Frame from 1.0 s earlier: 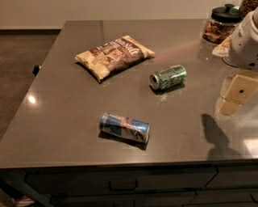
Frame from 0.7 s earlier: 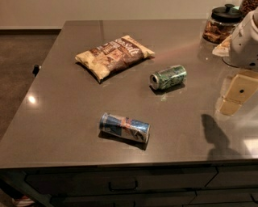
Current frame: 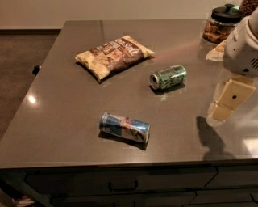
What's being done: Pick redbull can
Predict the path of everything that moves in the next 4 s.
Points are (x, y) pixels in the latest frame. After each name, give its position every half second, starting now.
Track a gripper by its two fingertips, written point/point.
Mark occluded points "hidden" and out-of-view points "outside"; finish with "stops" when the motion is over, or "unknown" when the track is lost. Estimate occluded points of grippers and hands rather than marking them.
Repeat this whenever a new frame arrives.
blue and silver Red Bull can: (125, 128) (125, 128) (125, 128) (125, 128) (125, 128) (125, 128) (124, 129) (124, 124) (128, 112)
robot gripper: (213, 123)/(207, 58) (190, 142)/(186, 78) (174, 158)/(171, 94) (157, 165)/(159, 101) (143, 168)/(148, 106) (132, 161)/(139, 105) (126, 143)/(131, 119) (127, 137)/(131, 116) (132, 124)/(136, 103)

